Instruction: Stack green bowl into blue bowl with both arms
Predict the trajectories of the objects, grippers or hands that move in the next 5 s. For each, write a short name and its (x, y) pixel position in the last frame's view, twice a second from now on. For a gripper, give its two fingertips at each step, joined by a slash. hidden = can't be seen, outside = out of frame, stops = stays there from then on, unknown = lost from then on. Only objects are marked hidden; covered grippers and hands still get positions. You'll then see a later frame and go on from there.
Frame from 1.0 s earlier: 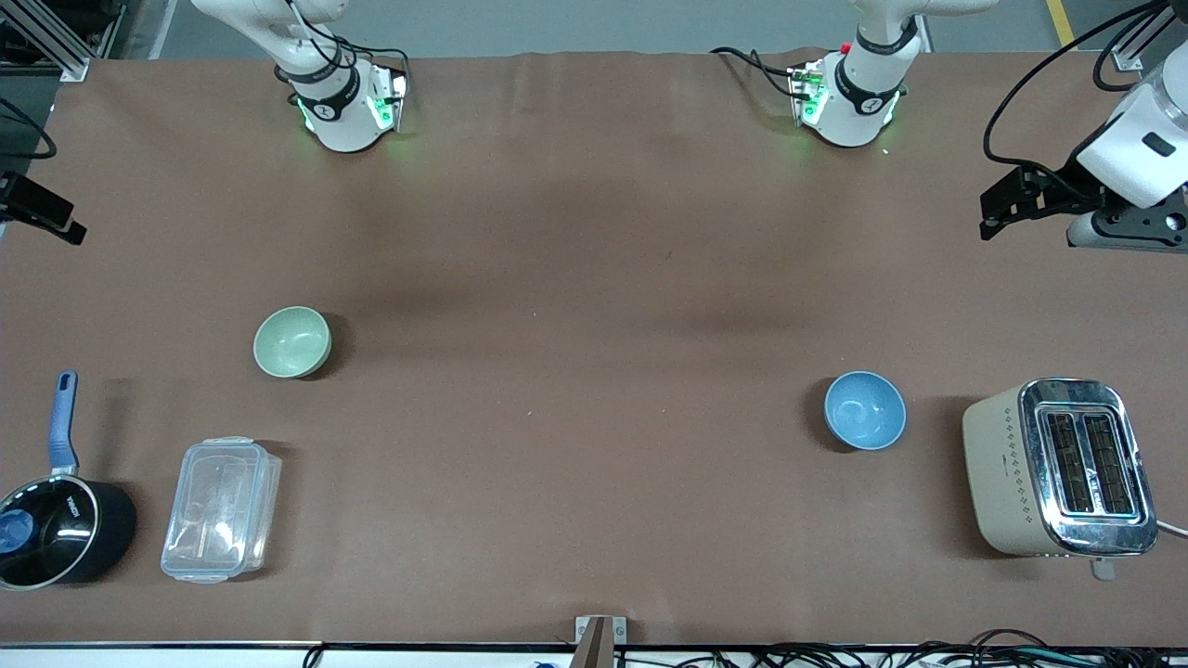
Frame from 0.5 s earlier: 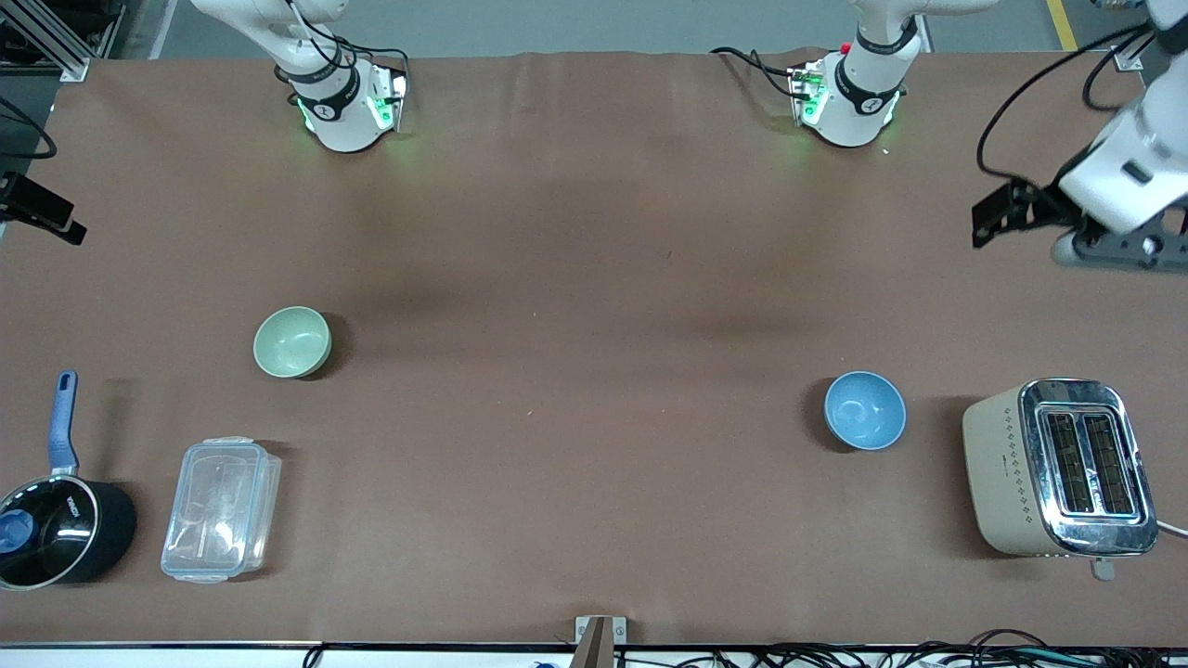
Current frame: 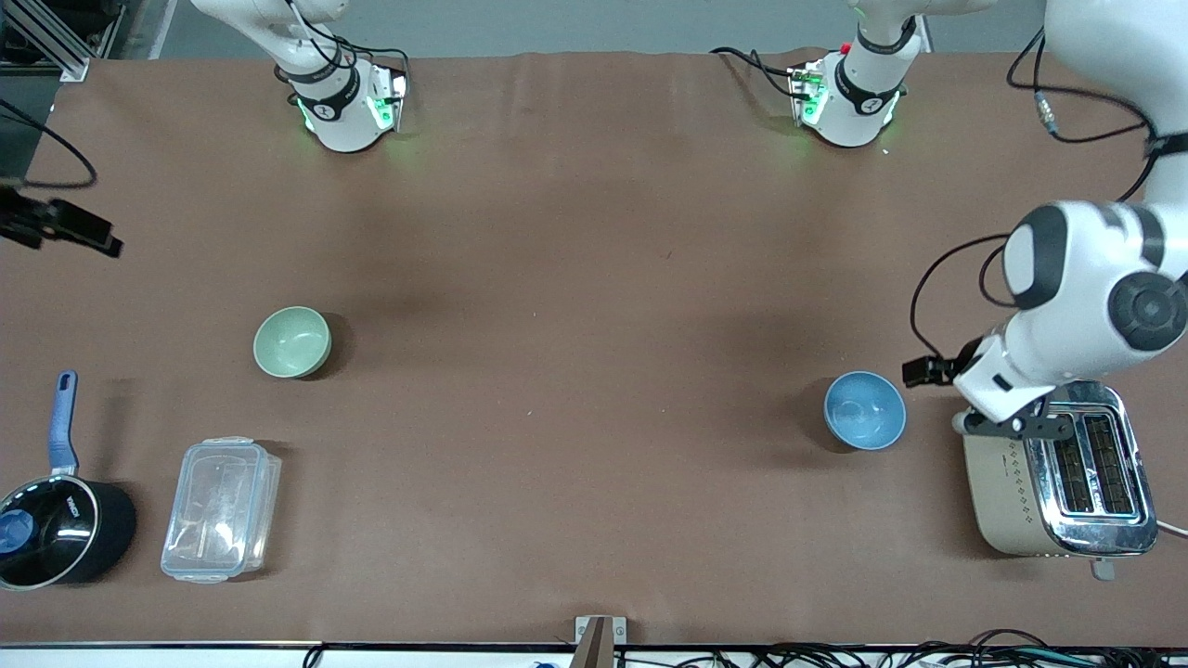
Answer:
green bowl: (291, 341) (291, 341) (291, 341) (292, 341) (293, 338) (272, 334) (391, 326) (487, 327) (574, 331) (585, 339) (586, 344)
blue bowl: (865, 410) (865, 410) (854, 410) (750, 399) (607, 357) (577, 353) stops
robot's left gripper: (910, 381)/(971, 385) (880, 412)/(924, 414) (885, 419)/(890, 420) (780, 403)/(783, 403) (637, 353)/(639, 353) (605, 352)/(612, 351) (690, 393)/(740, 382) (867, 321)/(942, 314) (962, 273)/(1046, 278) (984, 227)/(1069, 243) (978, 226)/(1062, 242)
robot's right gripper: (42, 242)/(115, 249) (170, 324)/(224, 329) (236, 337)/(282, 341) (249, 345)/(289, 348) (265, 341)/(270, 341) (230, 333)/(233, 333) (355, 322)/(359, 323) (481, 303)/(484, 305) (542, 316)/(545, 317) (562, 325)/(565, 326) (558, 328)/(561, 329)

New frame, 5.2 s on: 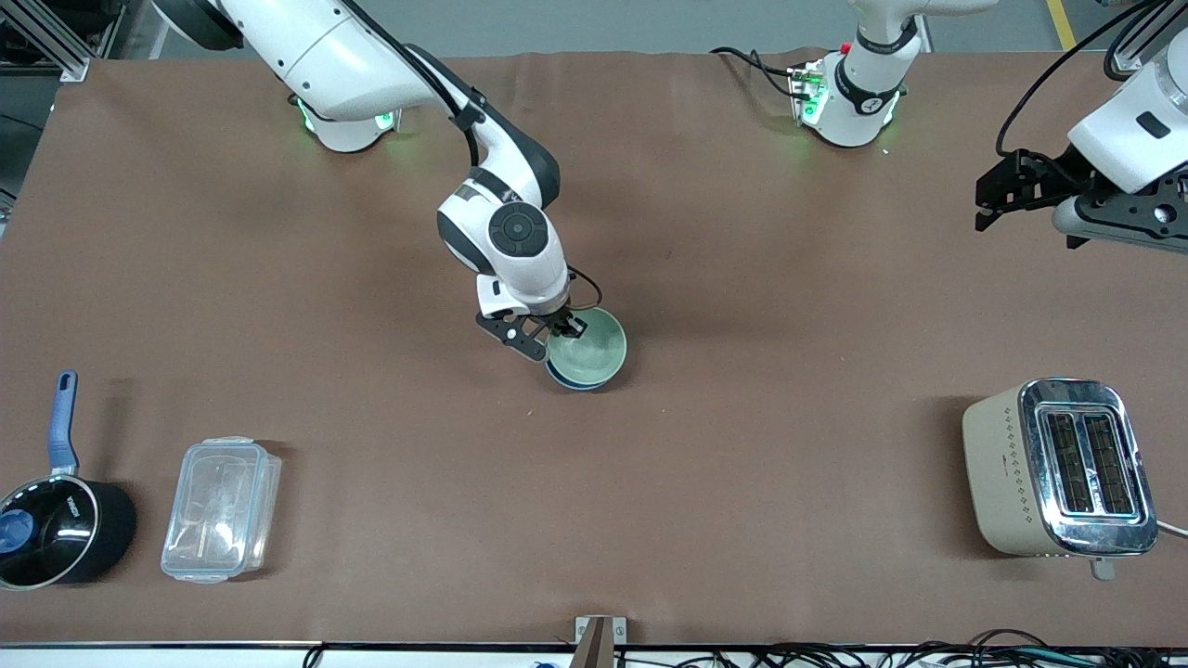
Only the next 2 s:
robot's right gripper: (557, 329)/(559, 331) (551, 329)/(561, 335) (491, 334)/(534, 361) (270, 319)/(337, 341) (85, 259)/(163, 274)

